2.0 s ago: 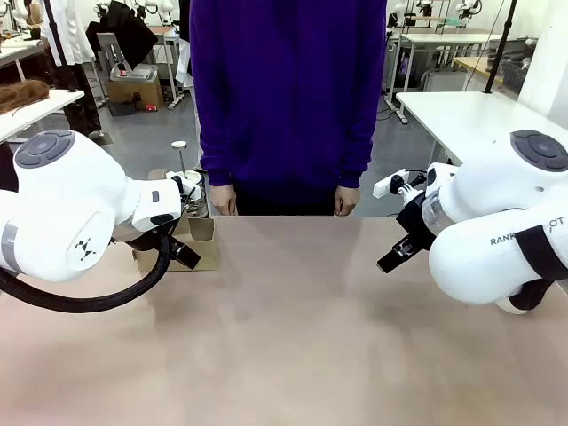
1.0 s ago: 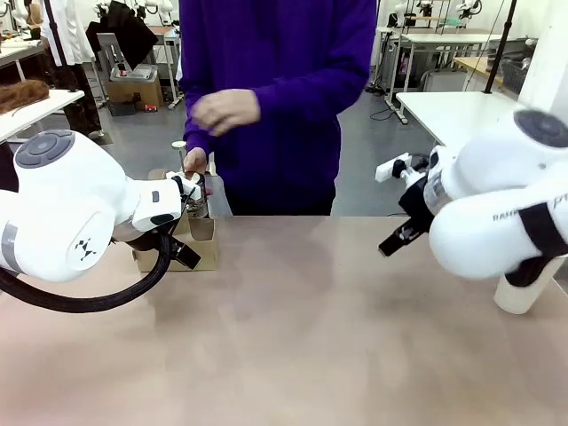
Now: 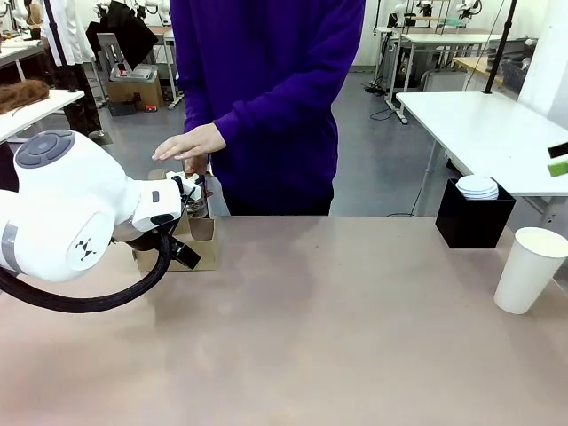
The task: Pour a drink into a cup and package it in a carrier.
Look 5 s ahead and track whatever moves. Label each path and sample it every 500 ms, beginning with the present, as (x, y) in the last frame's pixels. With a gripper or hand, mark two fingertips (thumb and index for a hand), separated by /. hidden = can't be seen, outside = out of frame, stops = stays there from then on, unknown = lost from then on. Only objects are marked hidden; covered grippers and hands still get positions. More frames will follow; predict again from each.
glass French press: (188, 193) (188, 193) (188, 193) (188, 193) (188, 193) (192, 193) (194, 189) (189, 168) (185, 147) (178, 144) (174, 149)
hand on the left: (189, 164)/(191, 177) (189, 166)/(192, 178) (190, 168)/(193, 179) (190, 168)/(193, 179) (191, 170)/(193, 180) (194, 169)/(196, 180) (196, 164)/(198, 176) (198, 141)/(197, 152) (199, 118)/(196, 129) (193, 113)/(189, 125) (189, 118)/(185, 130)
hand on the right: (176, 158)/(154, 157) (179, 166)/(156, 163) (184, 176)/(162, 169) (186, 178)/(164, 170) (189, 180)/(167, 172) (188, 178)/(167, 171) (186, 170)/(167, 165) (184, 142)/(164, 136) (182, 114)/(162, 108) (175, 107)/(154, 102) (171, 111)/(148, 107)
robot's right gripper: (549, 154)/(548, 169) (541, 184)/(549, 198) (543, 183)/(551, 196) (563, 191)/outside outside outside (561, 243)/outside (550, 238)/(556, 263) (541, 255)/(553, 281) (525, 260)/(538, 286) (511, 263)/(525, 289)

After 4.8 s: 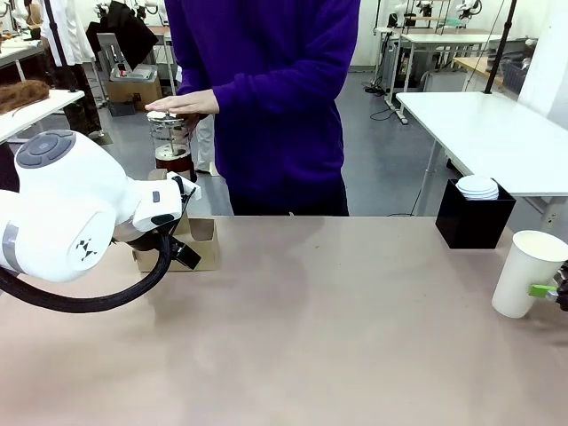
glass French press: (172, 149) (177, 149) (202, 134) (227, 129) (248, 125) (257, 123) (271, 126) (296, 136) (319, 147) (329, 150) (331, 148)
white paper cup: (527, 273) (524, 274) (521, 273) (516, 260) (498, 238) (430, 203) (378, 196) (363, 201) stops
hand on the left: (187, 118)/(184, 130) (191, 118)/(187, 130) outside outside (239, 92)/(235, 107) (248, 90)/(245, 106) (262, 93)/(258, 108) (288, 101)/(282, 118) (316, 112)/(308, 128) (332, 116)/(325, 130) (341, 113)/(335, 127)
hand on the right: (169, 111)/(146, 107) (174, 112)/(151, 107) (206, 95)/(184, 88) (237, 89)/(215, 82) (265, 86)/(241, 77) (278, 83)/(255, 73) (291, 86)/(270, 76) (309, 94)/(296, 89) (325, 104)/(338, 111) (335, 109)/(359, 124) (342, 111)/(367, 130)
robot's right gripper: (515, 262)/(529, 288) (506, 262)/(520, 288) (496, 260)/(507, 282) (496, 261)/(506, 282) (485, 230)/(489, 245) (413, 191)/(406, 201) (366, 186)/(356, 194) (354, 192)/(343, 200) stops

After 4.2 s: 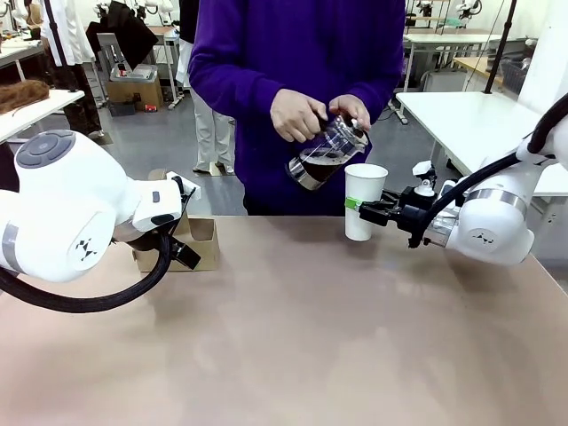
glass French press: (328, 152) (330, 150) (331, 147) (335, 145) (337, 144) (335, 145) (310, 152) (271, 161) (231, 170) (188, 188) (179, 197)
hand on the left: (327, 117)/(319, 132) (335, 115)/(329, 129) (344, 112)/(339, 126) (353, 110)/(347, 124) (360, 108)/(354, 123) (353, 109)/(346, 124) (319, 116)/(313, 130) (273, 126)/(268, 139) (227, 136)/(224, 148) (198, 157)/(195, 168) (191, 170)/(188, 179)
hand on the right: (331, 108)/(355, 120) (338, 110)/(362, 126) (345, 112)/(370, 132) (351, 114)/(376, 137) (355, 115)/(379, 140) (351, 112)/(376, 134) (321, 114)/(338, 130) (279, 122)/(278, 131) (236, 129)/(219, 132) (194, 151)/(174, 151) (183, 168)/(161, 165)

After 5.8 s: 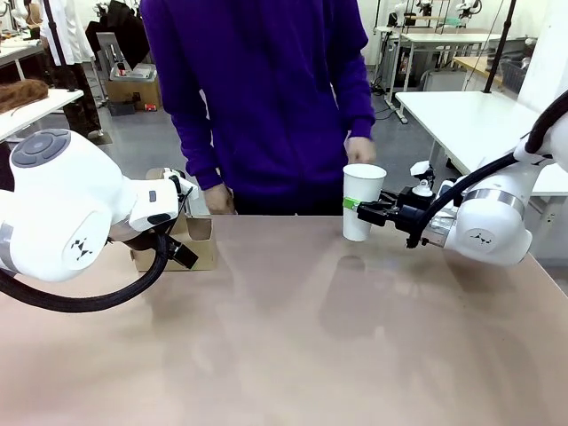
glass French press: (178, 201) (178, 201) (178, 201) (178, 201) (178, 201) (178, 201) (178, 201) (178, 201) (204, 197) (230, 193) (307, 174)
white paper cup: (361, 201) (361, 201) (361, 201) (361, 202) (360, 203) (361, 205) (361, 204) (361, 204) (373, 181) (384, 158) (397, 130)
white plastic lid: hidden hidden (462, 160) (375, 157) (365, 172) (367, 175) (367, 174) (367, 174) (380, 147) (392, 121) (406, 87)
hand on the left: (233, 209)/(227, 217) (276, 196)/(280, 204) (325, 197)/(329, 214) (342, 182)/(345, 233) (346, 181)/(349, 229) (343, 182)/(347, 225) (310, 184)/(312, 214) (221, 204)/(225, 211) (230, 185)/(229, 192) (238, 166)/(233, 172) (299, 144)/(296, 153)
hand on the right: (350, 161)/(356, 168) (458, 174)/(477, 173) (446, 158)/(464, 163) (359, 142)/(365, 158) (337, 167)/(350, 179) (350, 163)/(359, 181) (371, 139)/(394, 167) outside outside (358, 184)/(354, 191) outside
robot's right gripper: (356, 193)/(344, 201) (356, 193)/(344, 201) (356, 193)/(344, 201) (356, 193)/(344, 201) (355, 194)/(344, 201) (356, 196)/(345, 204) (356, 195)/(345, 203) (356, 195)/(345, 203) (356, 195)/(345, 203) (369, 167)/(359, 174) (395, 105)/(388, 108)

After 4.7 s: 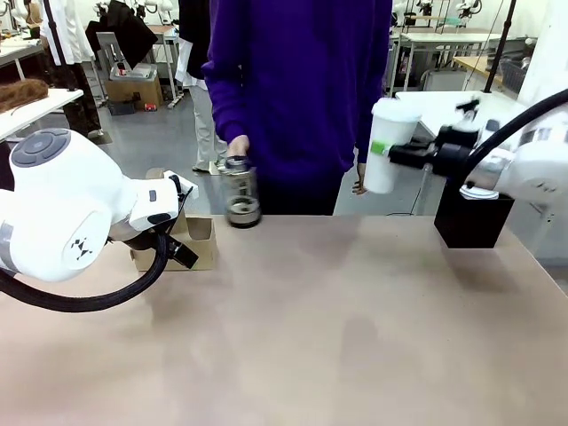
glass French press: (240, 192) (351, 162) (423, 133) (432, 115) hidden hidden hidden hidden hidden hidden hidden
white paper cup: (389, 148) (403, 118) (412, 101) stops
white plastic lid: (397, 110) (412, 72) (421, 50) stops
hand on the left: (241, 158)/(234, 164) (338, 135)/(336, 145) (396, 121)/(398, 133) outside outside outside outside outside outside outside outside
robot's left gripper: (194, 265)/(164, 246) (194, 265)/(164, 246) (194, 265)/(164, 246) (194, 265)/(164, 246) (194, 265)/(164, 246) (187, 233)/(151, 217) (181, 176)/(138, 169) (191, 164)/(147, 165) (187, 178)/(152, 180) (181, 181)/(159, 181) (173, 183)/(168, 184)
robot's right gripper: (380, 140)/(371, 145) (399, 93)/(393, 96) stops

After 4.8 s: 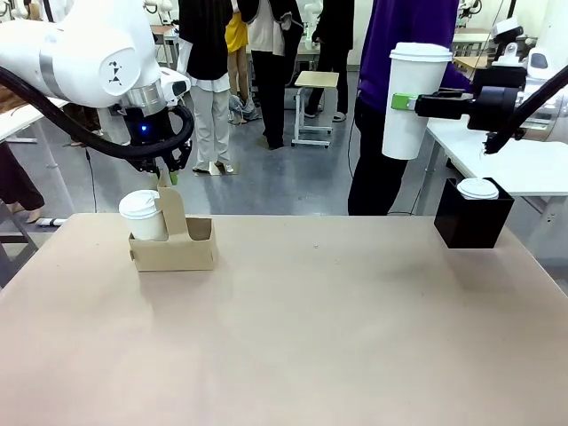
white paper cup: (413, 102) (413, 102) (413, 102) (413, 102) (413, 102) (413, 102) (413, 102) (413, 102) (411, 106) (396, 129) (366, 177)
white plastic lid: (422, 51) (422, 51) (422, 51) (422, 51) (422, 51) (422, 51) (422, 51) (422, 51) (419, 55) (404, 82) (372, 135)
brown cardboard cup carrier: (175, 238) (175, 238) (178, 235) (200, 236) (244, 256) (283, 285) (291, 299) (293, 307) stops
white paper cup with lid: (147, 225) (147, 225) (151, 223) (173, 224) (214, 242) (252, 271) (261, 286) (264, 294) stops
hand on the left: outside outside (369, 126)/(364, 130) (327, 120)/(323, 124) (300, 122)/(296, 125) outside outside outside (236, 166)/(233, 172) (235, 164)/(233, 171) (250, 183)/(250, 191)
hand on the right: outside outside outside outside (363, 120)/(366, 125) (345, 131)/(348, 136) (347, 141)/(348, 146) (347, 149)/(346, 154) (334, 157)/(333, 162) (336, 162)/(335, 167) outside
robot's left gripper: (172, 182)/(169, 182) (171, 184)/(170, 184) (172, 184)/(170, 184) (188, 169)/(187, 169) (242, 190)/(241, 190) (278, 215)/(277, 215) (295, 248)/(294, 248) (296, 250)/(295, 250) (318, 238)/(272, 238) (299, 211)/(261, 210) (247, 199)/(205, 188)
robot's right gripper: (398, 97)/(392, 100) (398, 97)/(392, 100) (398, 97)/(392, 100) (398, 97)/(392, 100) (398, 97)/(392, 100) (398, 97)/(392, 100) (398, 97)/(392, 100) (398, 97)/(392, 100) (398, 97)/(392, 100) (380, 124)/(380, 129) (349, 170)/(356, 183)

